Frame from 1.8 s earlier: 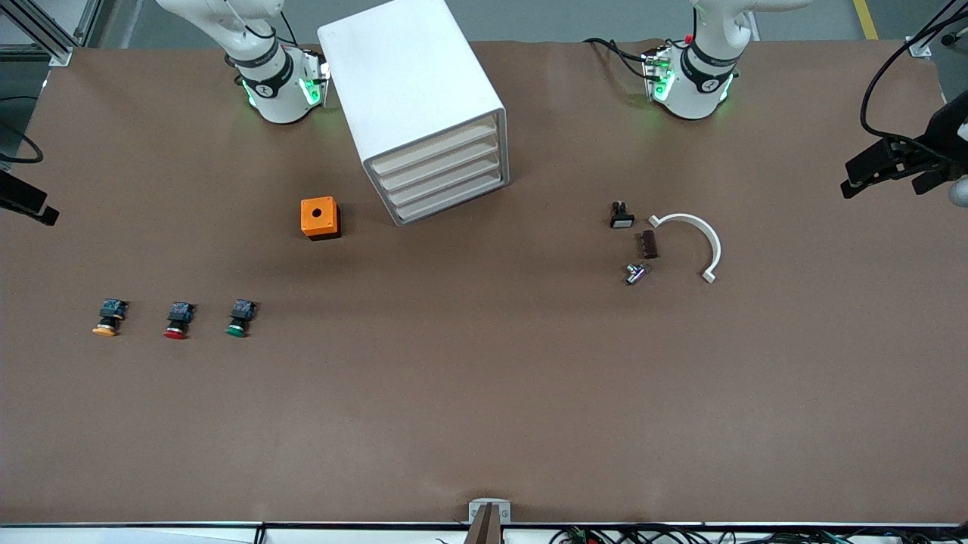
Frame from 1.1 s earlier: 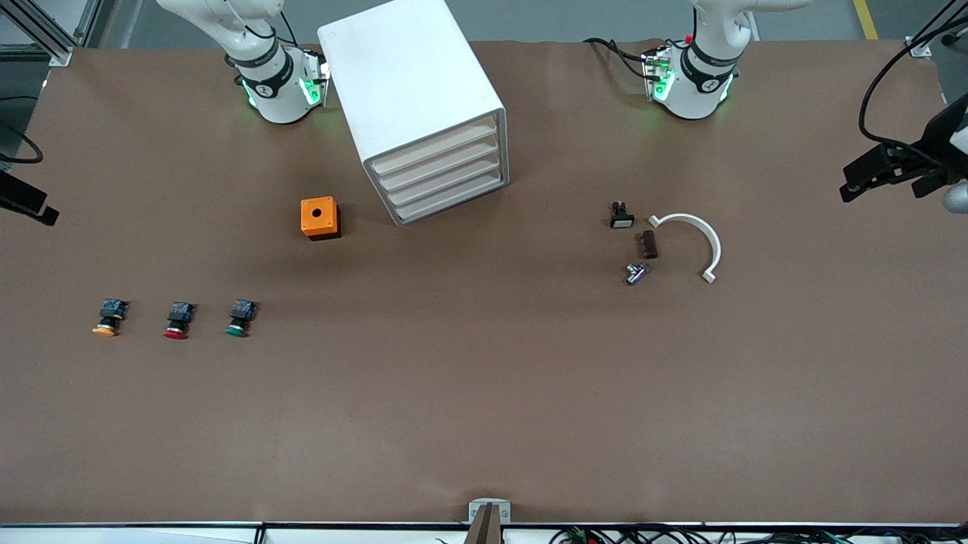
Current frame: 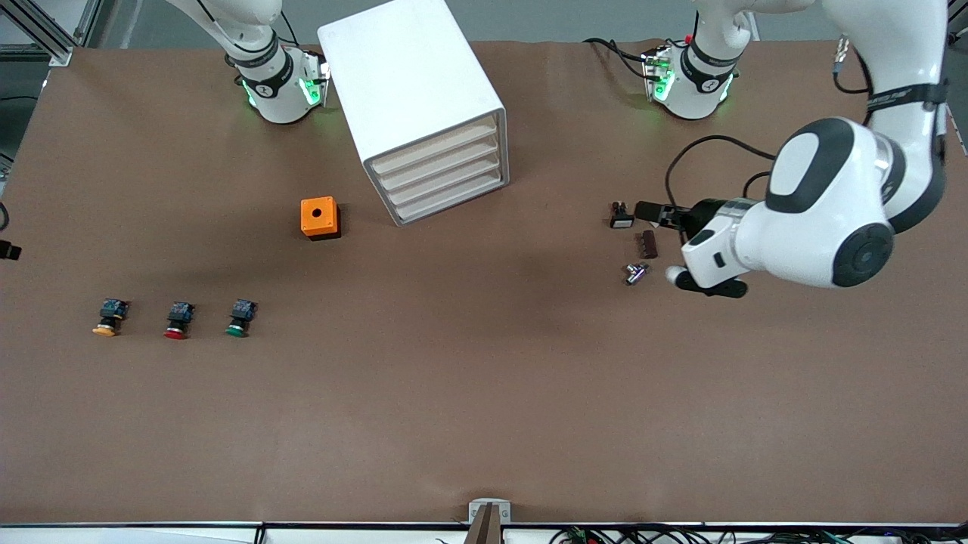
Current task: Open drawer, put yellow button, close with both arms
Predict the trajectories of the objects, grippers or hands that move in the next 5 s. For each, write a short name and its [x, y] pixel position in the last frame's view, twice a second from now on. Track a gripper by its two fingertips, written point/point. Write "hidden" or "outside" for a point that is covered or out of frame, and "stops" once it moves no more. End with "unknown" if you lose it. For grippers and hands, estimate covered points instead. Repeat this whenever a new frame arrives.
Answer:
yellow push button: [110, 317] [110, 317] [110, 317] [110, 317] [110, 317] [110, 317] [110, 318] [99, 321] [74, 297] [97, 259] [178, 230]
white drawer: [411, 89] [411, 89] [411, 89] [411, 89] [411, 89] [411, 89] [411, 91] [419, 113] [438, 157] [450, 181] [452, 184]
robot's left gripper: [635, 210]/[677, 219] [561, 204]/[591, 219] [504, 180]/[520, 200] [452, 150]/[464, 171] [438, 148]/[446, 164] [432, 143]/[437, 153] [431, 146]/[433, 150] [437, 165]/[438, 169] [460, 213]/[461, 217] [474, 238]/[476, 242] [494, 248]/[508, 263]
robot's right gripper: outside/[18, 253] [21, 289]/[70, 293] [63, 291]/[106, 295] [80, 293]/[121, 297] [89, 300]/[129, 304] [97, 303]/[134, 307] [110, 307]/[127, 308] [103, 311]/[120, 313] [73, 285]/[93, 287] [98, 238]/[120, 244] [159, 207]/[181, 218]

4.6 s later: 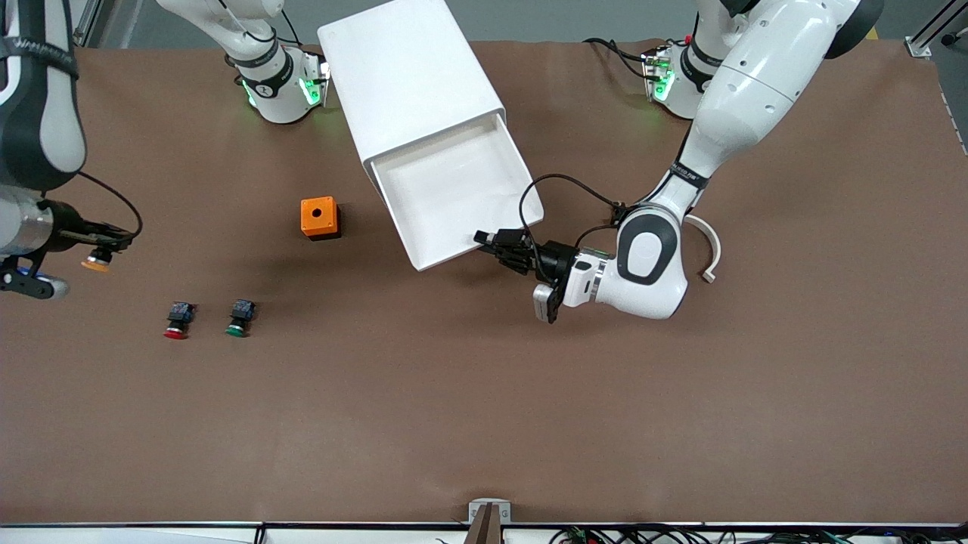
yellow push button: [103, 252] [194, 226] [285, 199] [367, 179] [405, 189] [444, 200] [455, 206] [458, 210] [457, 209] [460, 206] [448, 189]
white drawer: [452, 184] [452, 184] [452, 184] [452, 184] [452, 184] [452, 184] [452, 184] [452, 184] [452, 184] [452, 184] [443, 166]
robot's left gripper: [474, 237]/[476, 243] [504, 256]/[523, 272] [560, 287]/[588, 306] [616, 308]/[650, 330] [646, 324]/[683, 347] [648, 335]/[690, 349] [626, 337]/[672, 339] [589, 329]/[633, 318] [549, 312]/[589, 293] [492, 271]/[534, 257] [466, 245]/[507, 233]
robot's right gripper: [107, 231]/[129, 238] [177, 202]/[198, 214] [288, 171]/[304, 189] [390, 158]/[401, 177] [439, 180]/[450, 198] [459, 185]/[469, 202] [467, 190]/[478, 206] [465, 188]/[479, 210] [447, 160]/[473, 200] [326, 115]/[360, 161] [113, 108]/[165, 133]

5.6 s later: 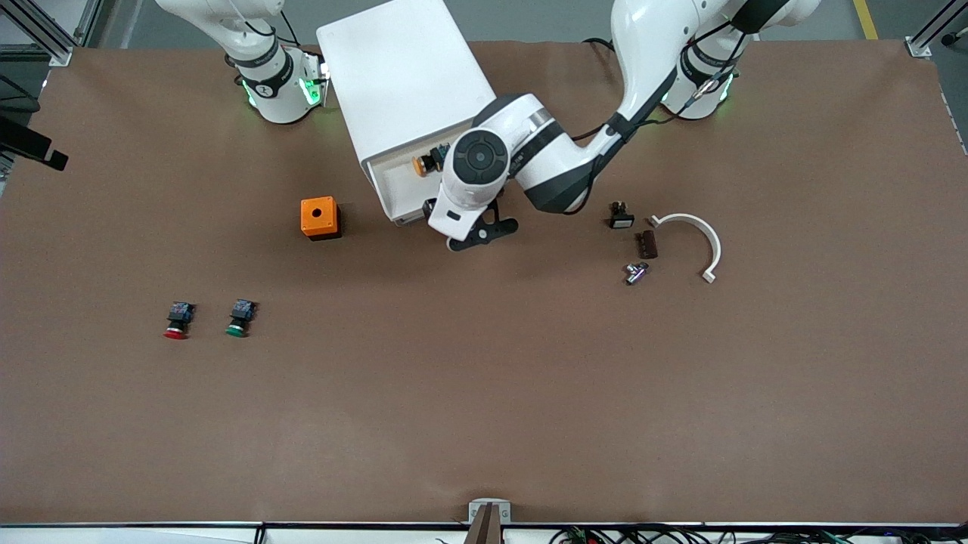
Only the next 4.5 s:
white drawer: [428, 134] [418, 109] [411, 89] stops
robot's left gripper: [439, 212]/[480, 198] [419, 183]/[459, 169] [410, 170]/[449, 156] [410, 177]/[450, 164] [472, 252]/[515, 242] [563, 300]/[610, 295] [667, 301]/[720, 303] [766, 275]/[825, 278] [806, 216]/[871, 215] [826, 182]/[890, 179]
robot's right gripper: [6, 151]/[65, 163] [15, 189]/[74, 198] [18, 205]/[77, 215] stops

